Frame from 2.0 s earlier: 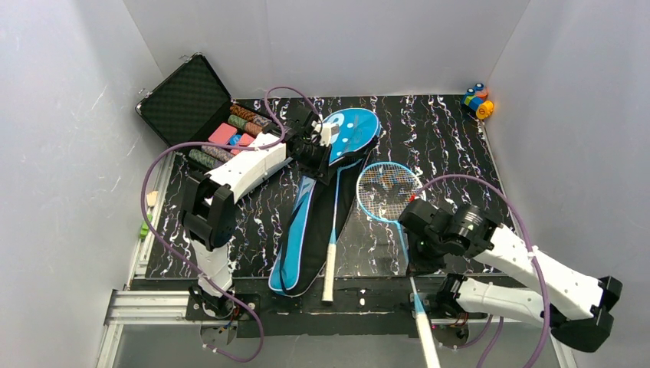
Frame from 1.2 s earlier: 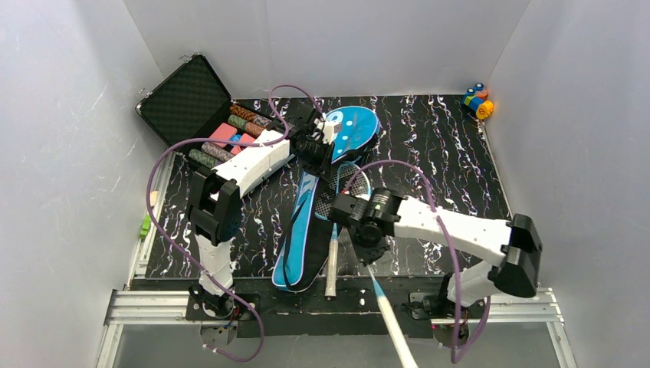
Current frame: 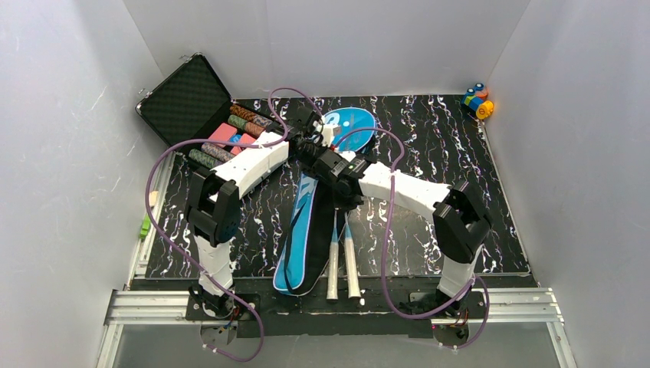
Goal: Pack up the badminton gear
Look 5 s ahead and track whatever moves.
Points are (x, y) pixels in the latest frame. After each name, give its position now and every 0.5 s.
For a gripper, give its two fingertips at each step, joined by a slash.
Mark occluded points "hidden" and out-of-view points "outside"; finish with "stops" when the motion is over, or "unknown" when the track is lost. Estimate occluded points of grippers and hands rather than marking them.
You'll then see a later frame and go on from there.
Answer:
blue racket bag: (324, 197) (322, 197) (327, 205) (327, 205) (329, 207) (336, 207) (337, 206) (337, 207) (339, 206) (340, 206) (344, 209)
robot's left gripper: (331, 186)/(331, 186) (327, 182)/(327, 182) (335, 192)/(335, 192) (336, 193)/(336, 193) (333, 193)/(337, 194) (334, 191)/(343, 194) (335, 210)/(346, 215) (338, 209)/(347, 214) (334, 209)/(334, 209) (334, 210)/(334, 210) (344, 216)/(345, 216)
robot's right gripper: (347, 208)/(347, 208) (332, 203)/(342, 203) (348, 203)/(363, 207) (347, 205)/(359, 210) (354, 203)/(354, 203) (355, 197)/(355, 197) (346, 184)/(346, 184) (343, 186)/(343, 186) (360, 172)/(369, 178) (382, 146)/(392, 154) (381, 149)/(390, 157)

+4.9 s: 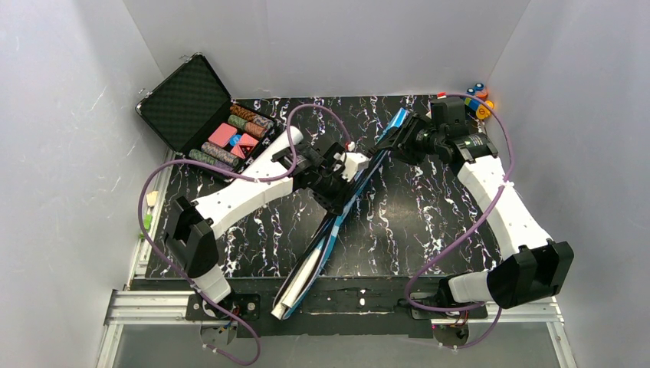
blue badminton racket, white handle: (345, 206) (350, 209) (353, 211) stops
robot's left gripper: (341, 214)/(341, 214) (348, 218)/(348, 218) (350, 219)/(350, 219) (351, 220)/(351, 220) (353, 224)/(353, 224) stops
robot's right gripper: (381, 145)/(390, 154) (382, 154)/(390, 162) (391, 152)/(392, 153) (397, 149)/(400, 152) (399, 133)/(404, 137) (409, 144)/(418, 151) (403, 155)/(411, 161) (403, 148)/(413, 156) (405, 142)/(413, 148) (405, 139)/(416, 147) (409, 144)/(416, 149)

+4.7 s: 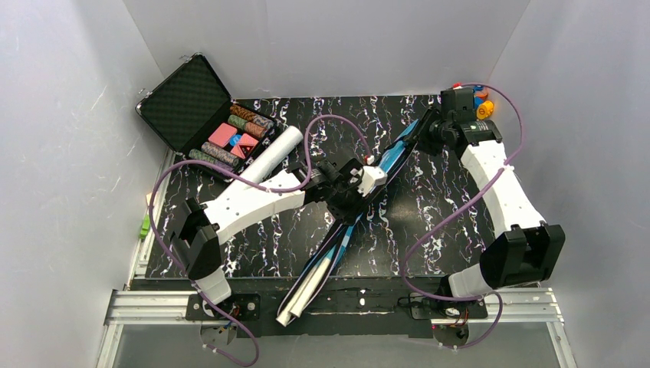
robot's right gripper: (405, 138)/(416, 146) (413, 150)/(417, 153) (414, 159)/(417, 162) (392, 175)/(401, 182) (403, 165)/(412, 171) (412, 166)/(415, 168) (411, 171)/(411, 171) (400, 179)/(400, 179) (382, 185)/(383, 185) (419, 146)/(425, 152) (395, 182)/(403, 191)

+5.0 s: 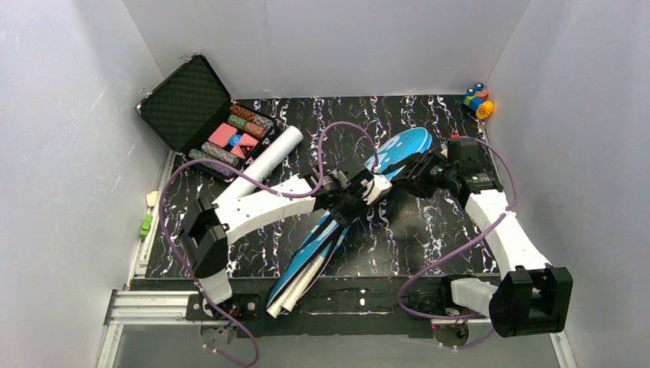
blue racket bag: (348, 217) (348, 216) (347, 215) (337, 220) (326, 229) (317, 232) (314, 231) stops
blue badminton racket, white handle: (349, 218) (349, 217) (348, 216) (339, 222) (333, 232) (324, 235) (320, 234) stops
blue badminton racket, white handle: (355, 216) (355, 215) (355, 214) (345, 220) (339, 229) (329, 232) (325, 231) stops
robot's left gripper: (349, 223)/(349, 223) (349, 222)/(349, 222) (350, 222)/(350, 222) (339, 229)/(340, 230) (331, 132)/(348, 140) (344, 148)/(354, 155) (350, 146)/(358, 153) (351, 154)/(351, 154) stops
robot's right gripper: (394, 177)/(400, 185) (396, 177)/(397, 180) (395, 178)/(395, 178) (379, 182)/(379, 182) (366, 191)/(366, 191) (353, 186)/(353, 186) (345, 181)/(345, 181) (339, 180)/(339, 180) (341, 179)/(345, 182) (344, 176)/(349, 180) (342, 174)/(348, 177)

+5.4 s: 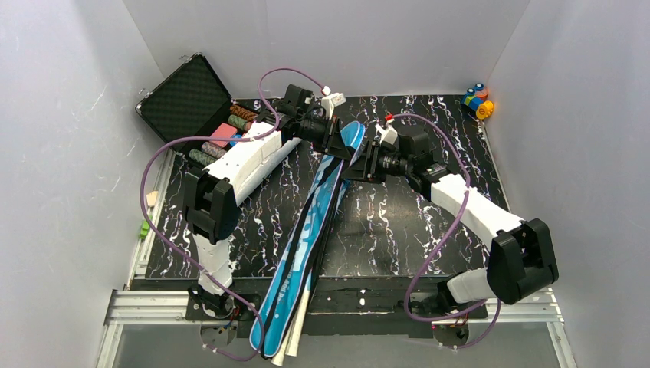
blue racket bag: (311, 234) (310, 235) (310, 235) (310, 236) (308, 239) (308, 235) (313, 227) (326, 204) (332, 184) (342, 184) (338, 185)
blue badminton racket, white handle: (318, 237) (318, 238) (318, 238) (318, 239) (316, 242) (316, 238) (320, 230) (330, 207) (333, 186) (344, 185) (340, 187)
blue badminton racket, white handle: (323, 233) (323, 234) (323, 234) (323, 235) (321, 238) (321, 234) (325, 225) (333, 202) (333, 181) stops
robot's left gripper: (351, 158)/(351, 158) (350, 159)/(351, 159) (350, 159)/(350, 159) (351, 159)/(351, 159) (349, 162)/(349, 162) (346, 155)/(346, 155) (348, 138)/(348, 138) (338, 116)/(340, 117) (290, 95)/(295, 95) (267, 114)/(273, 114) (272, 118)/(275, 119)
robot's right gripper: (342, 174)/(348, 176) (340, 181)/(343, 183) (340, 184)/(341, 184) (344, 186)/(344, 186) (337, 189)/(337, 189) (335, 207)/(335, 207) (332, 218)/(332, 218) (336, 228)/(336, 228) (346, 193)/(346, 193) (372, 197)/(372, 197) (371, 197)/(371, 197)

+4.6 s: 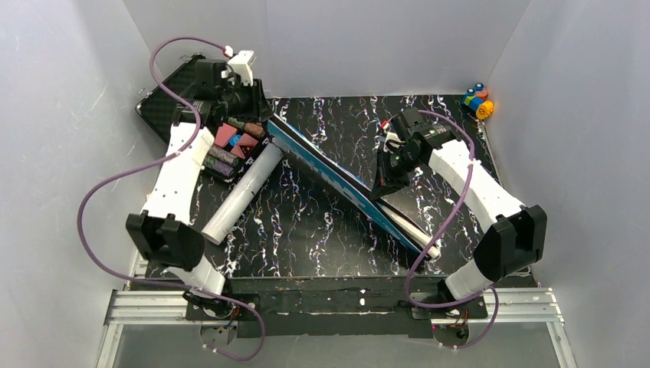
blue racket bag: (344, 184) (336, 185) (336, 186) (330, 187) (330, 186) (341, 178) (337, 184) (333, 182) stops
blue badminton racket, white handle: (346, 185) (339, 187) (339, 189) (333, 190) (333, 188) (344, 175) (340, 181) (336, 179) stops
blue badminton racket, white handle: (342, 181) (335, 184) (335, 187) (329, 188) (329, 184) (339, 173) (334, 178) (331, 177) stops
robot's left gripper: (268, 113)/(273, 114) (272, 118)/(274, 119) (317, 178)/(327, 208) (329, 174)/(332, 205) (336, 181)/(336, 181) (340, 155)/(340, 155) (322, 190)/(322, 190) (319, 183)/(319, 183) stops
robot's right gripper: (371, 197)/(371, 197) (371, 197)/(371, 197) (367, 200)/(367, 200) (364, 204)/(364, 204) (365, 202)/(365, 202) (382, 145)/(392, 147) (430, 131)/(430, 131) (449, 157)/(449, 157) (443, 156)/(443, 156) (465, 155)/(465, 155) (458, 157)/(458, 157)

